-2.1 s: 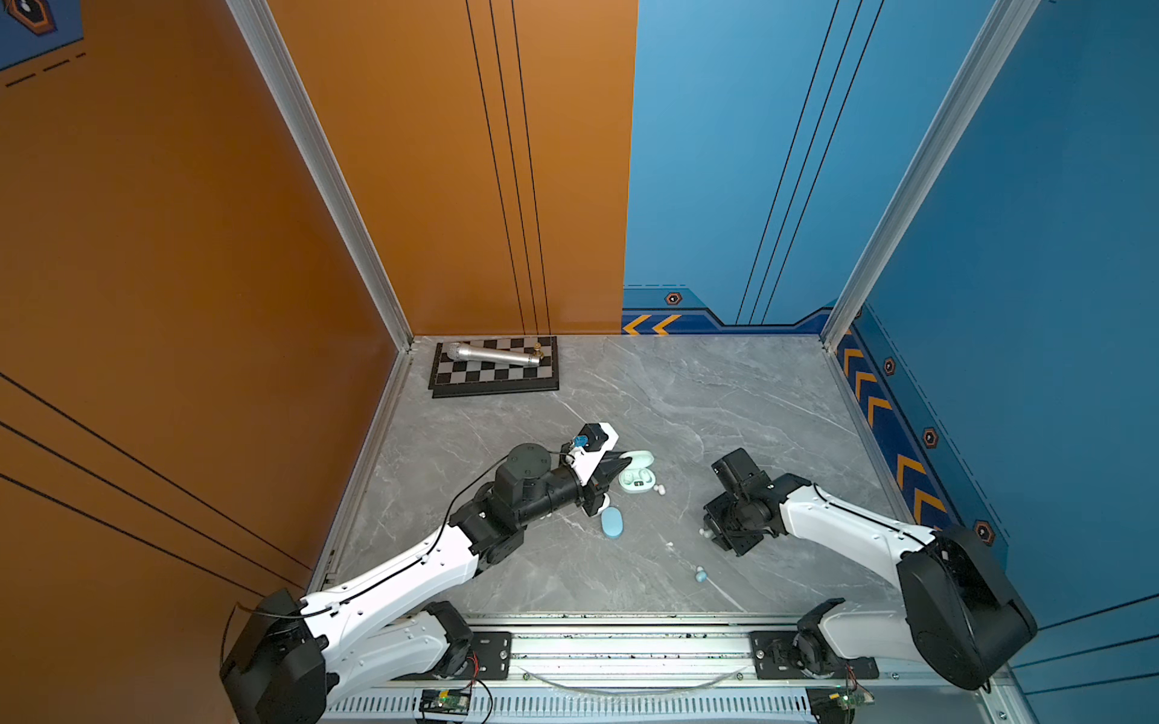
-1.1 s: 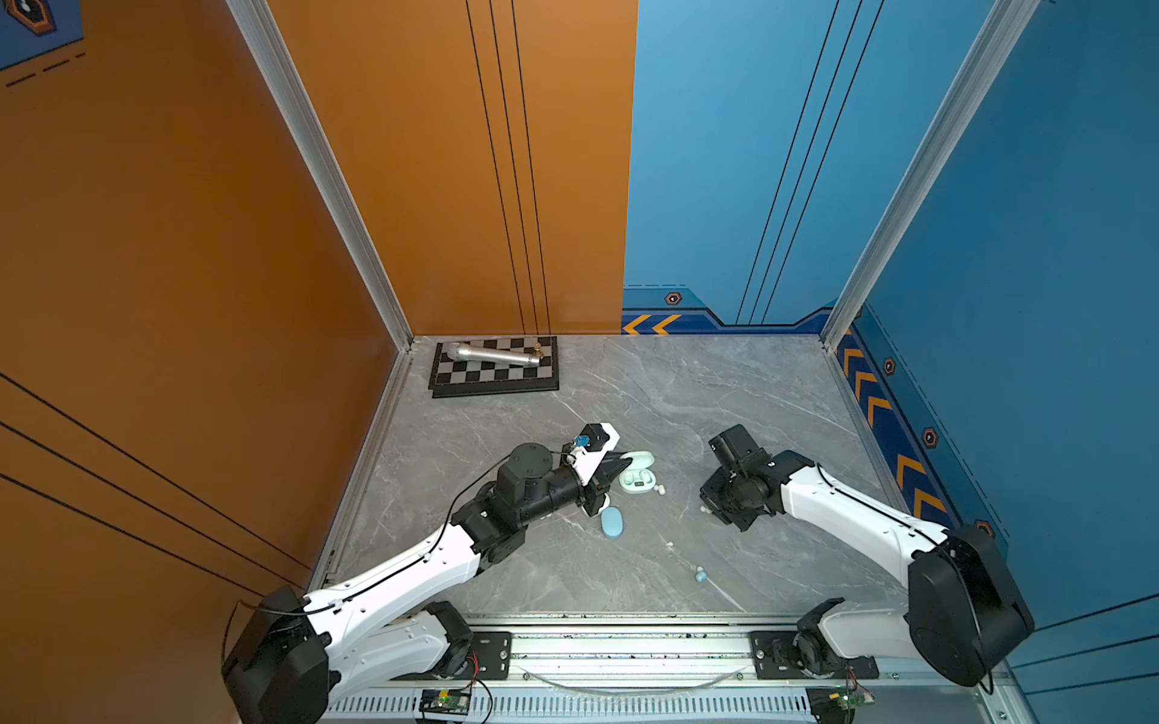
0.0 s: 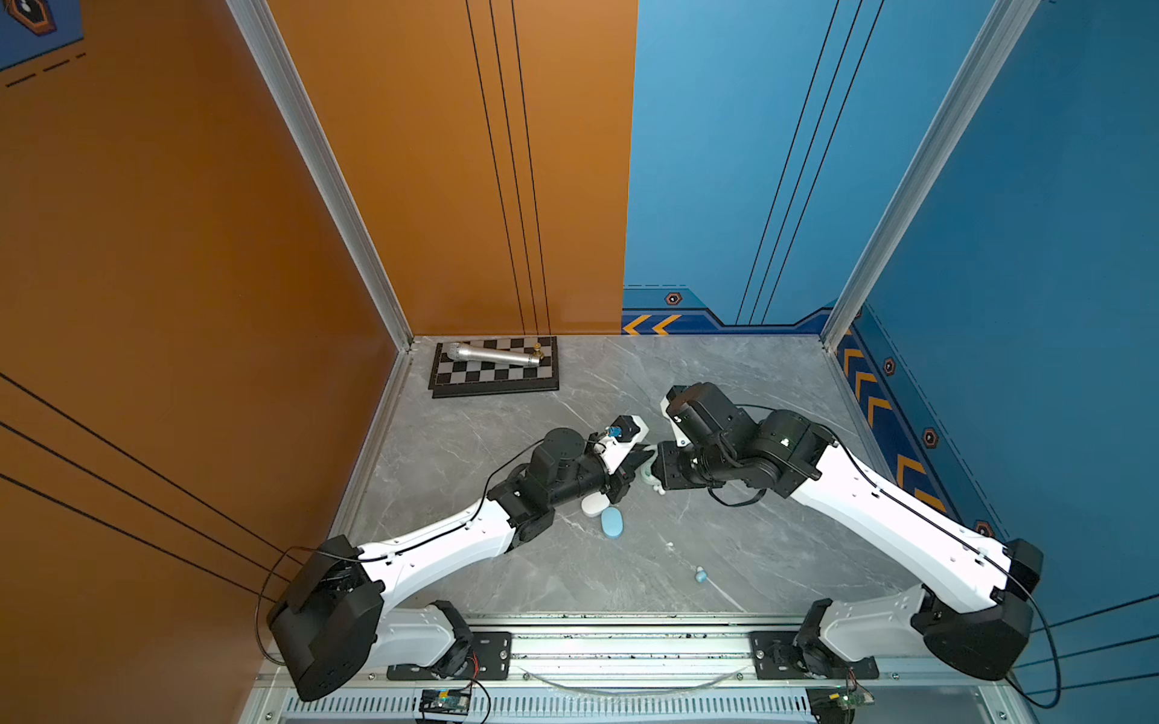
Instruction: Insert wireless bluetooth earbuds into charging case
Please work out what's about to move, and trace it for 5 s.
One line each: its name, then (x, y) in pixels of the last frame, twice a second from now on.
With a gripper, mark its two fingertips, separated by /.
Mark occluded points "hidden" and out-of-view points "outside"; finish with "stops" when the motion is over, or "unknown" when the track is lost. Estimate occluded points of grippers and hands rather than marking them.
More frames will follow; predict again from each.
mint green charging case: (654, 467) (654, 467) (654, 467) (654, 467) (655, 467) (662, 465) (675, 468) (688, 471) (695, 472) stops
mint green earbud: hidden hidden hidden hidden hidden (666, 471) (679, 474) (693, 478) stops
robot's left gripper: (650, 449)/(653, 453) (651, 449)/(653, 452) (651, 449)/(654, 452) (651, 448)/(654, 452) (651, 448)/(653, 452) (654, 449)/(656, 452) (675, 459)/(677, 463) (683, 457)/(686, 461) stops
robot's right gripper: (654, 470)/(661, 470) (655, 467)/(663, 466) (652, 466)/(661, 466) (647, 468)/(662, 467) (648, 464)/(668, 463) (706, 426)/(729, 437) (719, 447)/(737, 469) (713, 456)/(723, 480) (705, 447)/(711, 467) (700, 450)/(703, 463) (698, 450)/(700, 459)

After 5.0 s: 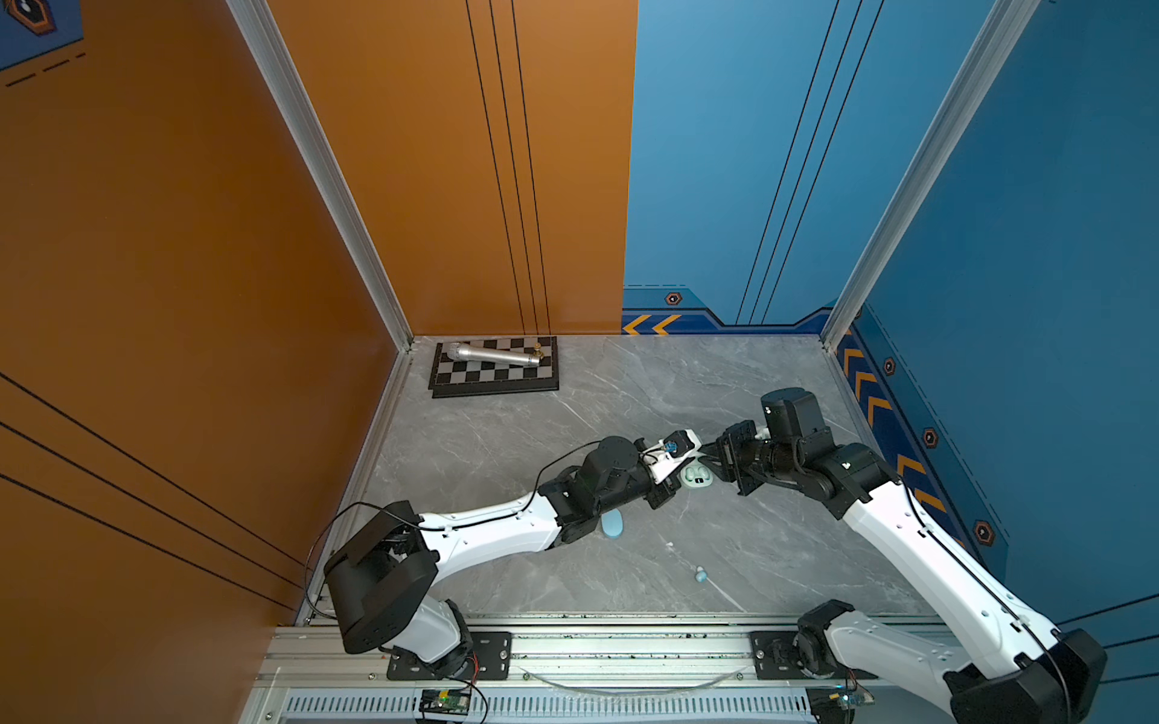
robot's left gripper: (691, 455)/(693, 459) (691, 454)/(693, 458) (690, 453)/(694, 458) (689, 442)/(703, 463) (625, 422)/(650, 441) (606, 426)/(636, 445) (601, 431)/(637, 454) stops
robot's right gripper: (697, 450)/(700, 458) (697, 448)/(698, 455) (696, 446)/(697, 450) (699, 446)/(700, 449) (701, 468)/(702, 470) (691, 472)/(693, 473) (688, 476)/(690, 477) (686, 478)/(692, 479) (683, 473)/(704, 476) (681, 470)/(724, 473) (685, 473)/(728, 476)

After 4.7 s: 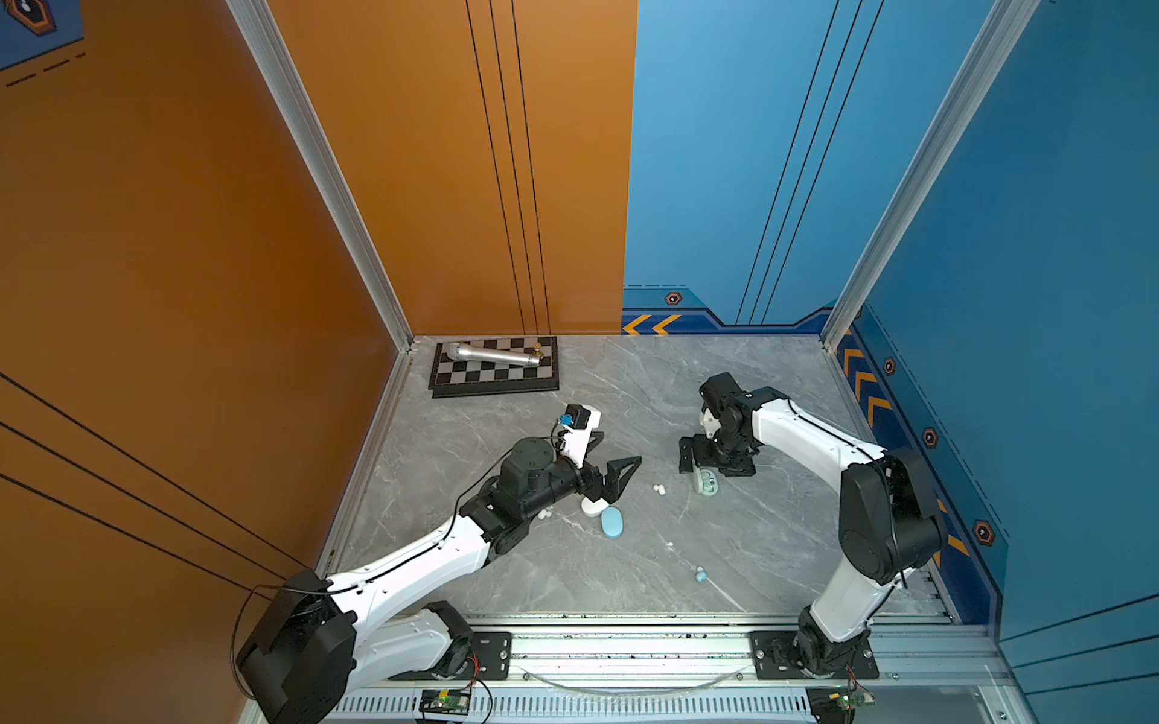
light blue charging case: (612, 521) (612, 521) (612, 521) (612, 521) (612, 521) (612, 521) (616, 520) (627, 501) (642, 470) (654, 445) (654, 441)
robot's left gripper: (605, 436)/(639, 460) (605, 437)/(639, 461) (606, 437)/(641, 461) (607, 438)/(642, 462) (570, 442)/(609, 456) (529, 464)/(569, 474) (522, 467)/(562, 475) (524, 468)/(564, 475) (549, 462)/(585, 475) (602, 452)/(632, 472) (631, 445)/(660, 464)
robot's right gripper: (682, 471)/(725, 474) (686, 478)/(728, 482) (696, 484)/(735, 490) (704, 483)/(738, 491) (651, 496)/(688, 490) (600, 534)/(637, 523) (602, 529)/(630, 523) (610, 518)/(628, 516) (638, 460)/(654, 469) (647, 435)/(660, 449) (648, 432)/(660, 447)

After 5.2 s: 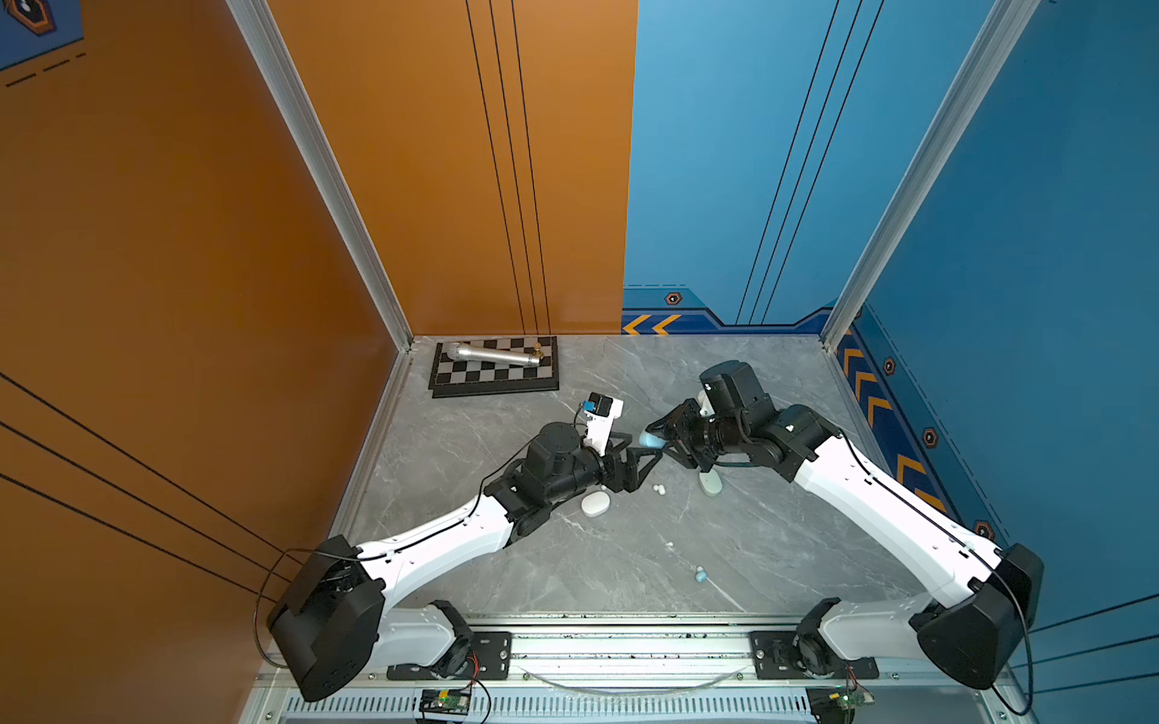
light blue charging case: (654, 440) (652, 441) (646, 434) (641, 441) (638, 458) (642, 463) (641, 446) (639, 433) stops
robot's left gripper: (633, 439)/(661, 454) (651, 436)/(667, 443) (654, 437)/(664, 441) (645, 463)/(653, 461) (646, 479)/(652, 475) (641, 460)/(650, 469) (638, 431)/(649, 442) (643, 428)/(654, 438) (645, 427)/(656, 437) stops
robot's right gripper: (649, 430)/(660, 446) (648, 431)/(659, 447) (661, 414)/(675, 438) (685, 420)/(706, 435) (660, 496)/(679, 470) (684, 435)/(710, 444) (663, 428)/(681, 455) (638, 421)/(654, 449) (634, 420)/(647, 445) stops

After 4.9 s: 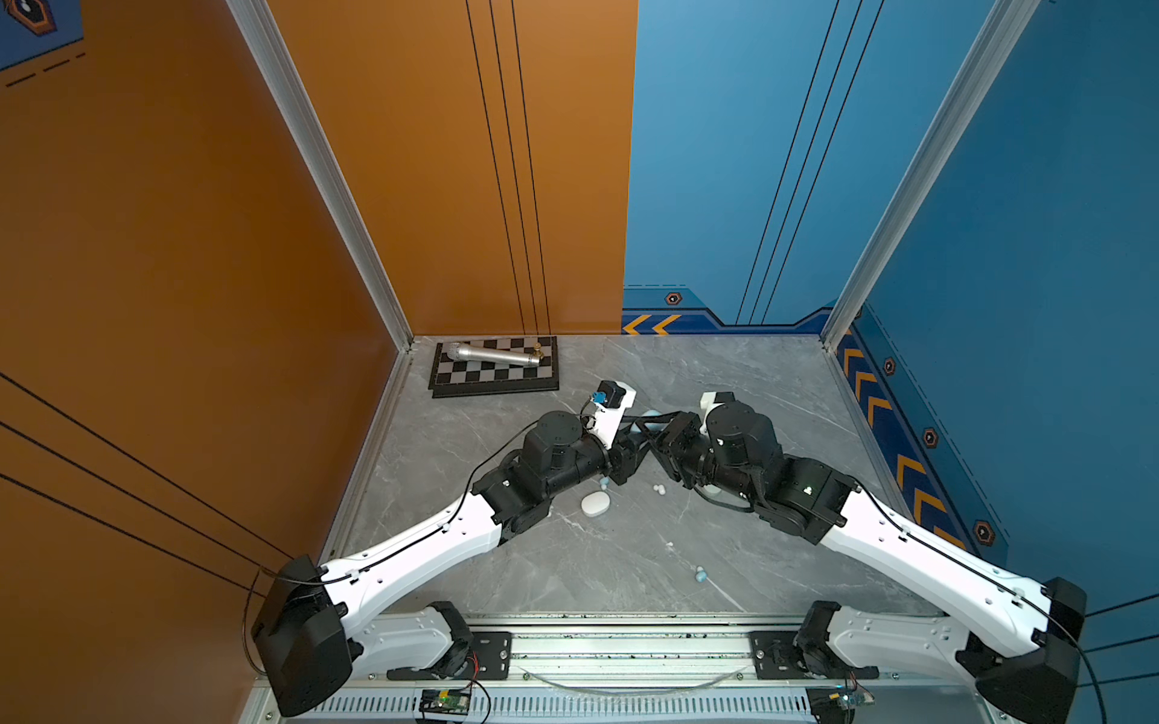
light blue charging case: (643, 429) (652, 432) (657, 439) (646, 462) (643, 463) (643, 463) (635, 448) stops
robot's left gripper: (644, 423)/(661, 436) (622, 429)/(654, 460) (581, 420)/(612, 431) (604, 442)/(632, 455) (618, 453)/(641, 463) (632, 457)/(645, 463) (640, 456)/(649, 459) (618, 437)/(625, 432) (621, 448)/(627, 441) stops
robot's right gripper: (638, 423)/(646, 440) (652, 410)/(662, 423) (647, 462)/(663, 451) (643, 476)/(657, 457) (638, 477)/(653, 458) (639, 474)/(654, 455) (642, 473)/(662, 451) (658, 468)/(685, 449) (632, 464)/(656, 448) (629, 461)/(644, 451) (628, 461)/(643, 451)

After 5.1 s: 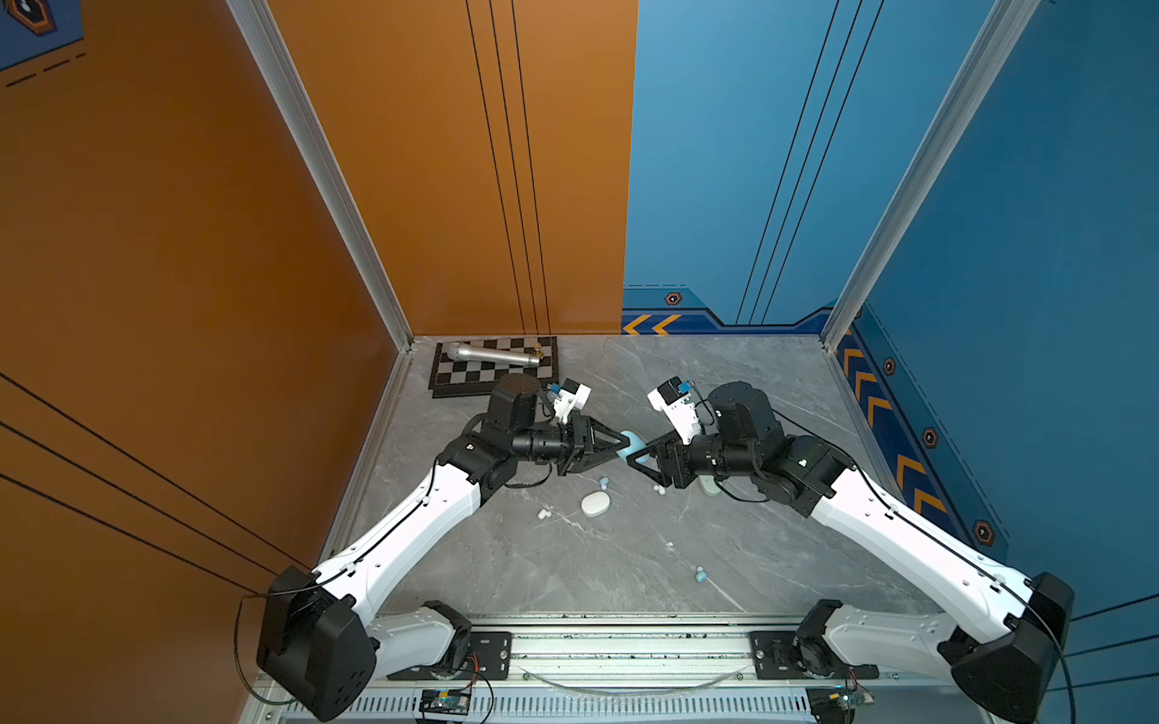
light blue charging case: (630, 445) (630, 447) (630, 447) (630, 449) (636, 454) (634, 460) (639, 460) (638, 472) (631, 486) (627, 497) (628, 503)
robot's left gripper: (623, 451)/(629, 443) (624, 452)/(630, 445) (625, 453)/(630, 445) (626, 454)/(631, 447) (630, 461)/(636, 454) (632, 466)/(641, 456) (614, 451)/(625, 458) (615, 479)/(621, 516) (625, 499)/(627, 537) (623, 498)/(626, 529) (625, 494)/(627, 521)
robot's right gripper: (628, 460)/(643, 450) (629, 460)/(641, 451) (628, 461)/(640, 452) (629, 462)/(640, 453) (632, 471)/(644, 457) (631, 474)/(642, 461) (639, 475)/(647, 462) (641, 486)/(646, 472) (631, 504)/(634, 487) (629, 514)/(631, 496) (632, 520)/(634, 502)

